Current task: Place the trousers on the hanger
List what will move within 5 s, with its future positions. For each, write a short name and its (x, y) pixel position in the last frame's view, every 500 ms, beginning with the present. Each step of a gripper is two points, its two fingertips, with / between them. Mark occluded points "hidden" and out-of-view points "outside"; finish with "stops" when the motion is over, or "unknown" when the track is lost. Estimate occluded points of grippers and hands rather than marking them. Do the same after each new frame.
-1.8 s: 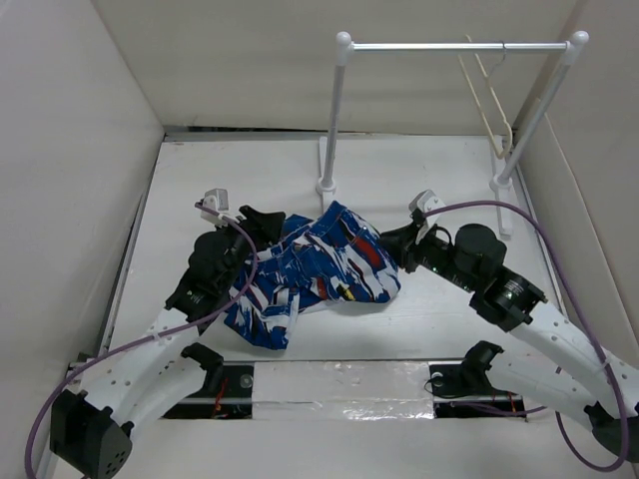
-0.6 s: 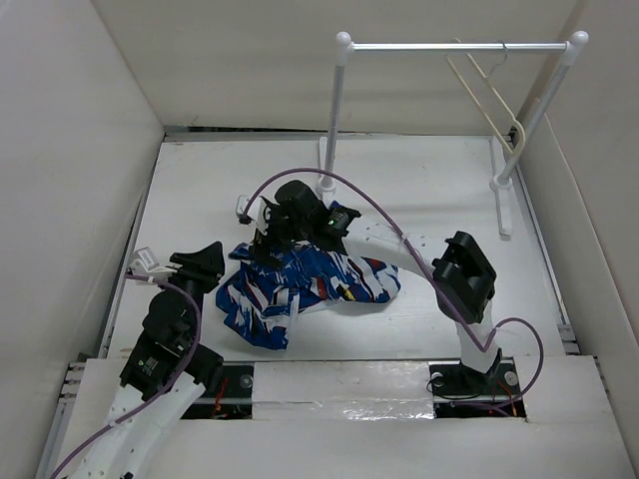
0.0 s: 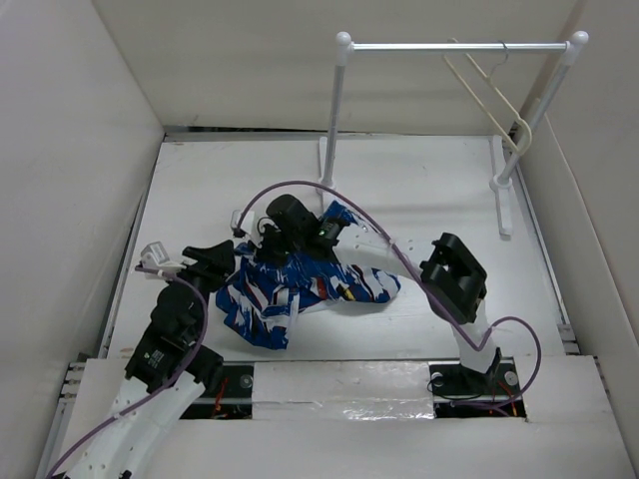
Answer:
blue patterned trousers: (305, 273) (322, 253) (342, 253) (363, 258) (373, 256) (373, 264) (373, 272) (373, 279) (371, 279) (369, 279) (364, 277)
robot's left gripper: (215, 254)/(230, 241) (247, 258)/(268, 248) (249, 271)/(270, 263) (247, 270)/(268, 262) (265, 269)/(268, 268) (205, 199)/(208, 197) (255, 142)/(261, 141) (261, 179)/(283, 175) (210, 258)/(225, 242) (195, 273)/(204, 255) (206, 248)/(207, 244)
robot's right gripper: (257, 259)/(257, 259) (369, 180)/(369, 180) (431, 192)/(431, 192) (471, 194)/(471, 194) (481, 192)/(481, 192) (481, 215)/(481, 215) (468, 222)/(468, 222) (471, 211)/(500, 219) (413, 233)/(413, 233) (375, 261)/(375, 261) (371, 262)/(371, 262)

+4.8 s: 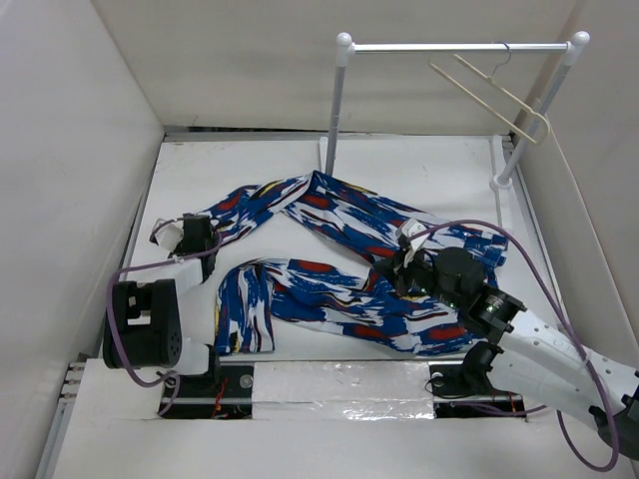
blue patterned trousers: (367, 278) (359, 275) (351, 272) (345, 270) (344, 270) (343, 270) (344, 266) (346, 261) stops
robot's left gripper: (202, 257)/(209, 244) (203, 237)/(205, 235) (167, 184)/(168, 181) (166, 183)/(168, 180) (158, 192)/(171, 173) (256, 220)/(261, 217) (230, 273)/(247, 260) (240, 255)/(243, 253) (243, 221)/(261, 211) (272, 295)/(281, 292) (262, 303)/(275, 299)
robot's right gripper: (372, 264)/(372, 264) (370, 265)/(370, 265) (375, 259)/(375, 259) (379, 245)/(379, 245) (385, 240)/(385, 240) (355, 263)/(355, 263) (354, 273)/(354, 273) (356, 272)/(356, 272) (361, 272)/(361, 272) (365, 269)/(365, 269) (370, 270)/(370, 270)

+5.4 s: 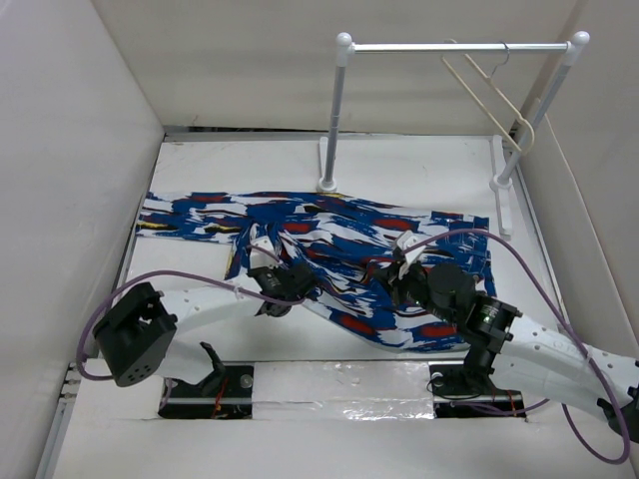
blue patterned trousers: (346, 257) (341, 263) (334, 271) (336, 271) (338, 266) (339, 259) (336, 256) (336, 256) (336, 256) (358, 266) (362, 264)
robot's left gripper: (263, 290)/(266, 289) (165, 214)/(168, 211) (164, 222)/(168, 220) (175, 213)/(179, 211) (176, 218)/(180, 217) (171, 234)/(175, 232) (183, 239)/(187, 238) (172, 246)/(176, 245) (167, 247)/(170, 246) (164, 247)/(167, 246) (149, 247)/(152, 245)
robot's right gripper: (371, 272)/(371, 272) (378, 272)/(379, 271) (393, 268)/(402, 264) (412, 260)/(424, 258) (451, 262)/(463, 268) (446, 227)/(453, 231) (483, 248)/(492, 255) (498, 277)/(510, 294) (495, 282)/(495, 282) (544, 263)/(544, 263) (541, 259)/(541, 259)

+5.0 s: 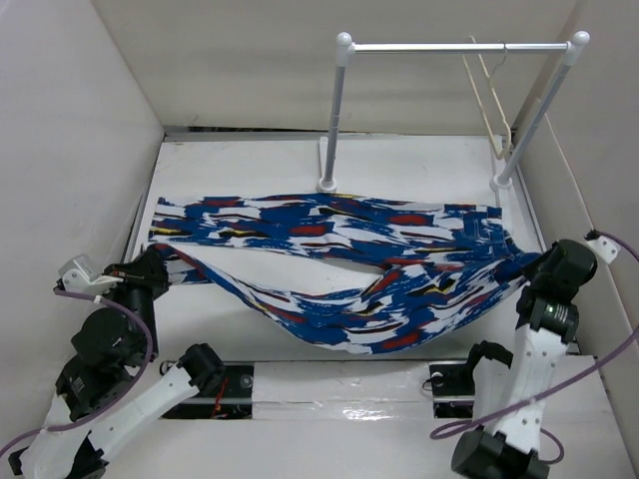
blue patterned trousers: (362, 264) (349, 251) (336, 234) (340, 228) (343, 223) (343, 222) (342, 222) (341, 222) (342, 222) (353, 234) (351, 254)
robot's left gripper: (151, 247)/(154, 245) (178, 223)/(182, 220) (122, 224)/(124, 221) (127, 232)/(129, 230) (134, 212)/(136, 210) (135, 200)/(141, 195) (152, 227)/(165, 210) (170, 252)/(183, 231) (181, 252)/(191, 235) (187, 243)/(189, 241) (182, 253)/(183, 250)
robot's right gripper: (542, 261)/(542, 261) (523, 215)/(523, 215) (517, 216)/(517, 216) (519, 203)/(519, 203) (506, 187)/(506, 187) (497, 180)/(497, 180) (483, 182)/(503, 202) (478, 243)/(493, 258) (478, 243)/(480, 245) (490, 255)/(490, 255) (492, 264)/(511, 284)

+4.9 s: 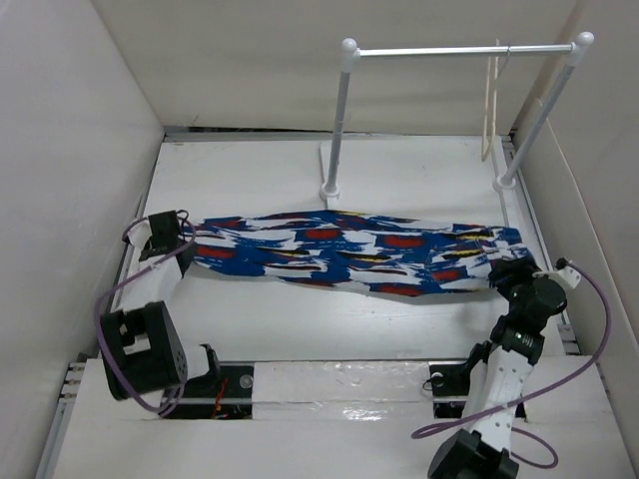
blue patterned trousers: (353, 253) (344, 255) (331, 255) (310, 255) (315, 251) (343, 251) (351, 262) (320, 277) (285, 290) stops
robot's left gripper: (185, 257)/(186, 254) (194, 226)/(203, 214) (285, 229)/(288, 228) (310, 262)/(313, 261) (319, 284)/(322, 284) (385, 282)/(388, 282) (358, 259)/(371, 260) (218, 207)/(225, 202) (209, 234)/(223, 225) (266, 258)/(285, 251) (222, 255)/(240, 242)
robot's right gripper: (498, 260)/(512, 273) (501, 272)/(516, 296) (508, 267)/(508, 267) (439, 245)/(439, 245) (419, 206)/(419, 206) (438, 179)/(438, 179) (395, 171)/(395, 171) (274, 205)/(274, 205) (256, 289)/(265, 279) (348, 286)/(348, 286) (363, 290)/(373, 284)

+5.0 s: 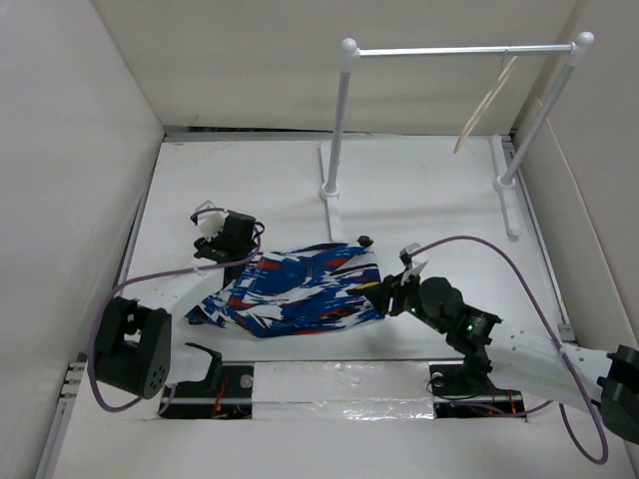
robot's left gripper: (221, 255)/(240, 242) (208, 252)/(228, 237) (217, 251)/(224, 247) (218, 246)/(220, 244) (211, 258)/(226, 248) (218, 255)/(220, 253) (187, 249)/(189, 247) (182, 260)/(189, 252) (251, 234)/(264, 227) (353, 288)/(373, 292) (366, 287)/(384, 292)
robot's right gripper: (365, 291)/(375, 285) (381, 296)/(390, 291) (379, 302)/(388, 296) (378, 303)/(383, 300) (374, 305)/(380, 300) (378, 304)/(378, 303) (383, 301)/(383, 301) (387, 310)/(388, 309) (384, 285)/(384, 285) (369, 265)/(375, 263) (363, 257)/(373, 253)

